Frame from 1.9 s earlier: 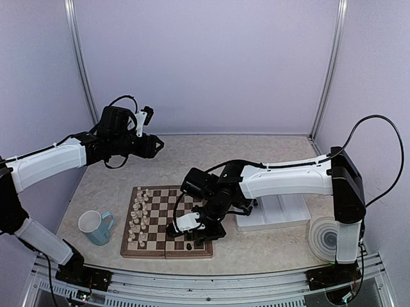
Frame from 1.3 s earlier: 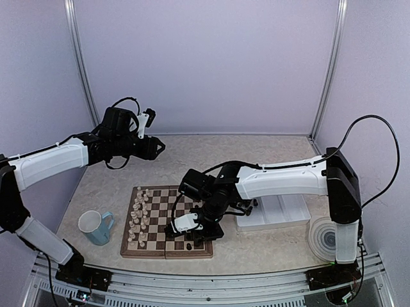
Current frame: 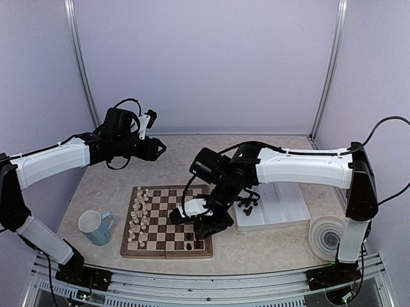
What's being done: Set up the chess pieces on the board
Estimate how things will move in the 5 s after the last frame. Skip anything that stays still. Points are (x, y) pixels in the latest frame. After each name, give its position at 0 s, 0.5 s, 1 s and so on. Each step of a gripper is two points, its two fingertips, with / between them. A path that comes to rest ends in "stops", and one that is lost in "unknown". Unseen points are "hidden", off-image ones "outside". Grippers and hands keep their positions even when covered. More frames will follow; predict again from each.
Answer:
robot's left gripper: (152, 145)/(165, 148) (154, 146)/(166, 150) (155, 147)/(167, 151) (156, 147)/(168, 151) (156, 148)/(168, 152) (157, 152)/(170, 156) (171, 155)/(183, 161) (176, 152)/(187, 159) (175, 151)/(187, 158) (175, 152)/(186, 159) (184, 151)/(196, 160)
robot's right gripper: (202, 238)/(197, 227) (245, 178)/(247, 173) (243, 191)/(245, 186) (240, 187)/(244, 182) (239, 188)/(244, 182) (238, 186)/(241, 182) (241, 179)/(243, 176) (246, 176)/(247, 170) (246, 186)/(247, 181) stops

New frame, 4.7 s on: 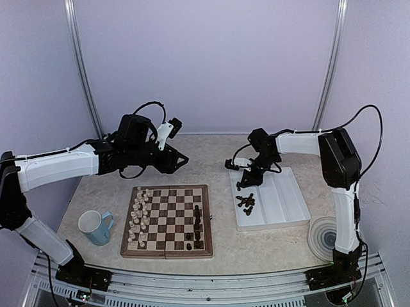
black pawn: (238, 186) (239, 175) (238, 153) (237, 143) (236, 142) (236, 143) (236, 143) (236, 143) (234, 140) (205, 155) (183, 190)
black pawn: (241, 185) (240, 173) (240, 150) (240, 139) (239, 138) (239, 139) (239, 139) (239, 139) (242, 142) (248, 157) (250, 163)
robot's left gripper: (176, 152)/(188, 160) (196, 153)/(210, 160) (211, 147)/(221, 151) (225, 143)/(231, 147) (235, 146)/(239, 149) (235, 144)/(236, 146) (235, 144)/(236, 146) (236, 144)/(237, 145) (235, 146)/(235, 146) (206, 140)/(208, 140) (177, 197)/(179, 197)
robot's right gripper: (242, 187)/(243, 185) (244, 173)/(245, 172) (245, 149)/(245, 148) (244, 142)/(244, 140) (243, 143)/(243, 142) (242, 144)/(242, 142) (242, 144)/(242, 142) (242, 143)/(242, 142) (244, 146)/(243, 145) (252, 167)/(253, 166) (254, 168)/(254, 166)

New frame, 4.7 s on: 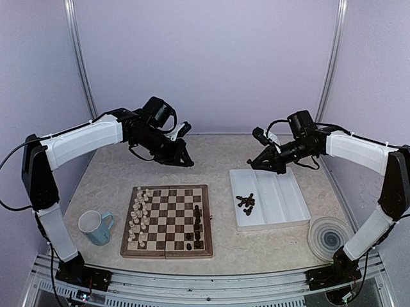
black pawn: (192, 164) (180, 202) (174, 218) (174, 220) (175, 220) (177, 222) (184, 223) (188, 223) stops
robot's left gripper: (190, 164)/(192, 164) (174, 208)/(176, 209) (172, 221)/(174, 222) (173, 218)/(179, 221) (173, 219)/(179, 222) (174, 220)/(176, 221) (183, 223)/(185, 224) (186, 221)/(188, 222) (187, 224)/(189, 225) (187, 224)/(189, 225) (186, 223)/(192, 227)

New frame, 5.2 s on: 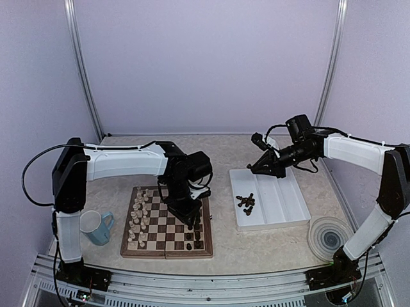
black pawn: (250, 166) (240, 161) (230, 162) (228, 158) (228, 157) (230, 159) (232, 123) (237, 123) (239, 123) (240, 123) (221, 137)
robot's left gripper: (185, 222)/(192, 226) (206, 159)/(217, 162) (220, 143)/(228, 140) (222, 151)/(230, 149) (227, 158)/(230, 157) (226, 159)/(228, 158) (229, 125)/(229, 123) (236, 126)/(236, 124) (237, 126)/(236, 124) (237, 127)/(237, 124) (183, 108)/(192, 103)
robot's right gripper: (253, 171)/(253, 169) (244, 165)/(244, 163) (233, 167)/(233, 164) (232, 161)/(232, 159) (232, 162)/(232, 159) (244, 140)/(245, 133) (246, 125)/(244, 120) (240, 129)/(237, 125) (240, 128)/(238, 125) (239, 126)/(238, 125) (226, 131)/(226, 129)

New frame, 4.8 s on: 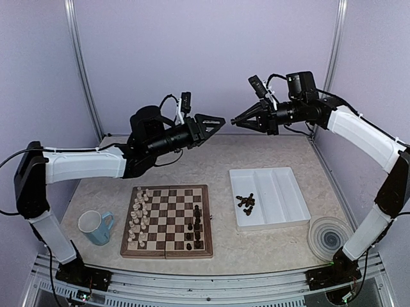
black pawn: (234, 122) (196, 167) (182, 203) (182, 213) (185, 219) (186, 221) stops
robot's left gripper: (218, 126)/(223, 120) (147, 102)/(162, 101) (133, 115)/(149, 115) (135, 115)/(150, 115) (135, 115)/(151, 116) (140, 121)/(155, 123) (161, 189)/(165, 192) (177, 218)/(177, 218) (180, 223)/(180, 223) (183, 223)/(183, 223) (185, 222)/(185, 222)
robot's right gripper: (236, 123)/(236, 122) (199, 168)/(199, 165) (183, 204)/(183, 201) (184, 215)/(183, 212) (185, 219)/(184, 215) (184, 215)/(183, 207) (241, 166)/(242, 158) (242, 173)/(243, 165) (242, 173)/(243, 166) stops

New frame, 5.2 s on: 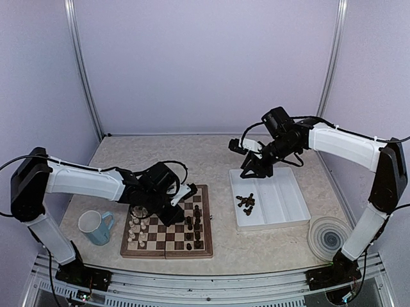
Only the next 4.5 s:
black pawn: (240, 198) (240, 198) (240, 198) (241, 195) (243, 196) (243, 188) (243, 179) (245, 175) stops
black pawn: (242, 203) (242, 203) (242, 203) (240, 200) (241, 201) (241, 193) (241, 183) (244, 179) (248, 179) (242, 197)
robot's left gripper: (182, 219)/(184, 220) (184, 129)/(200, 144) (175, 131)/(190, 139) (180, 133)/(194, 142) (188, 138)/(202, 145) (205, 154)/(217, 154) (232, 163)/(242, 160) (240, 174)/(245, 172) (244, 171)/(246, 171) (243, 171)/(245, 170)
robot's right gripper: (243, 176)/(244, 168) (254, 194)/(255, 187) (245, 198)/(245, 192) (244, 201)/(246, 196) (246, 201)/(246, 197) (247, 190)/(247, 186) (248, 181)/(248, 177) (248, 181)/(249, 177) (249, 184)/(250, 175) (251, 186)/(252, 175)

